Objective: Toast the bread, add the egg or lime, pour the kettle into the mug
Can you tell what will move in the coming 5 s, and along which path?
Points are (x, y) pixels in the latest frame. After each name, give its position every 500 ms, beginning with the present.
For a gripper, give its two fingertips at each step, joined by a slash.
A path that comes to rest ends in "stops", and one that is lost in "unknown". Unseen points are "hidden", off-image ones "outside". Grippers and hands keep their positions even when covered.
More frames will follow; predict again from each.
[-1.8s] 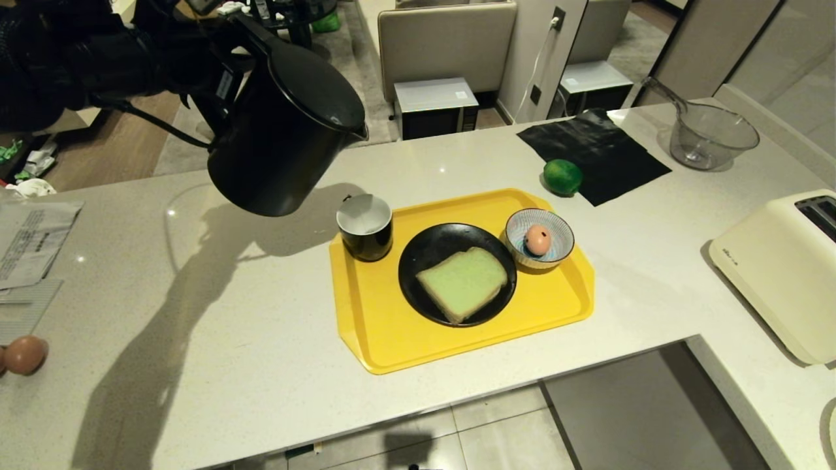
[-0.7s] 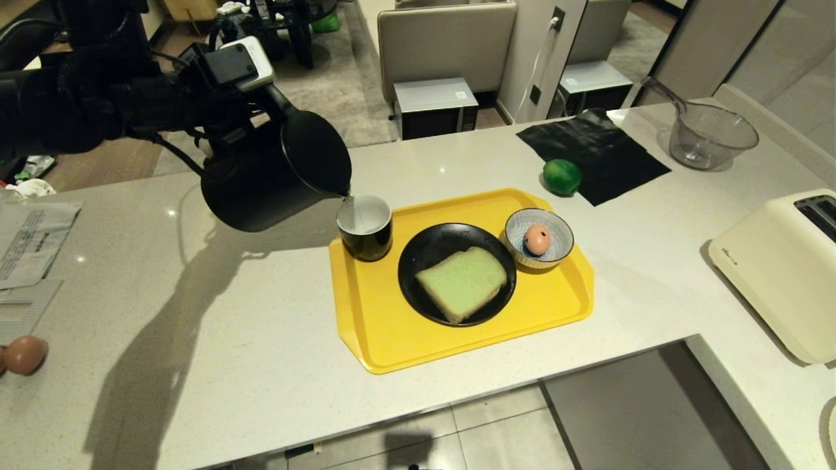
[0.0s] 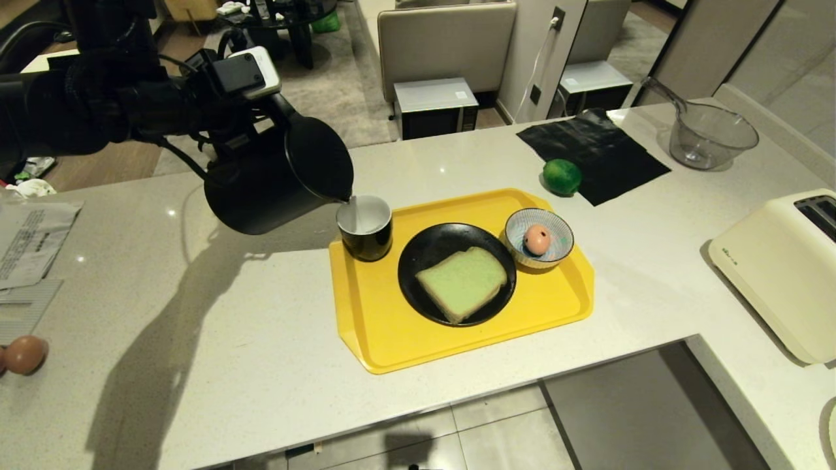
black kettle: (277, 170) (276, 172) (275, 174) (273, 176) (293, 173) (322, 164) (314, 150) (299, 112) (270, 81) (234, 56) (233, 109)
black mug with white interior: (364, 227) (364, 227) (364, 227) (364, 227) (371, 228) (381, 228) stops
robot's left gripper: (260, 90)/(268, 108) (261, 94)/(269, 111) (260, 97)/(268, 114) (258, 100)/(266, 117) (262, 101)/(270, 117) (292, 90)/(305, 104) (267, 76)/(281, 89) (235, 50)/(253, 60) (171, 33)/(192, 37) (133, 6)/(155, 8) (139, 59)/(160, 60)

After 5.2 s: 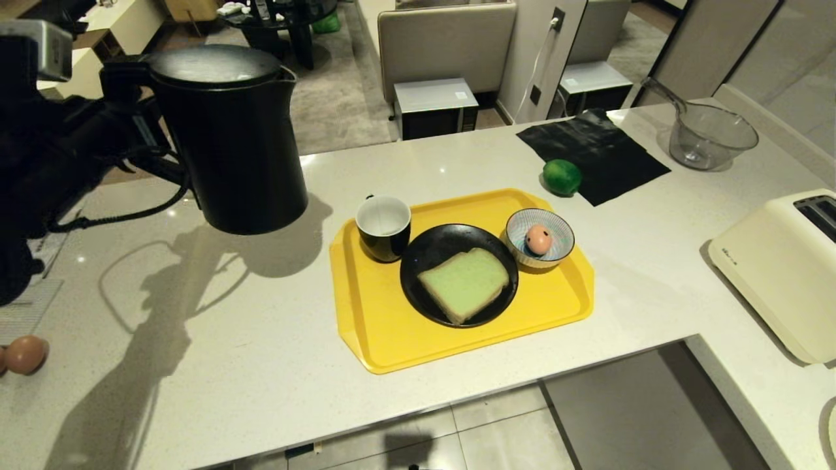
black kettle: (231, 138) (227, 166) (223, 194) (219, 221) (224, 220) (229, 218) stops
robot's left gripper: (139, 93)/(160, 95) (145, 140)/(163, 143) (160, 184)/(176, 186) (153, 179)/(169, 181) (153, 180)/(170, 183) (141, 184)/(185, 190) (141, 220)/(195, 225) (128, 214)/(166, 218) (112, 189)/(114, 190) (26, 144)/(28, 144) outside

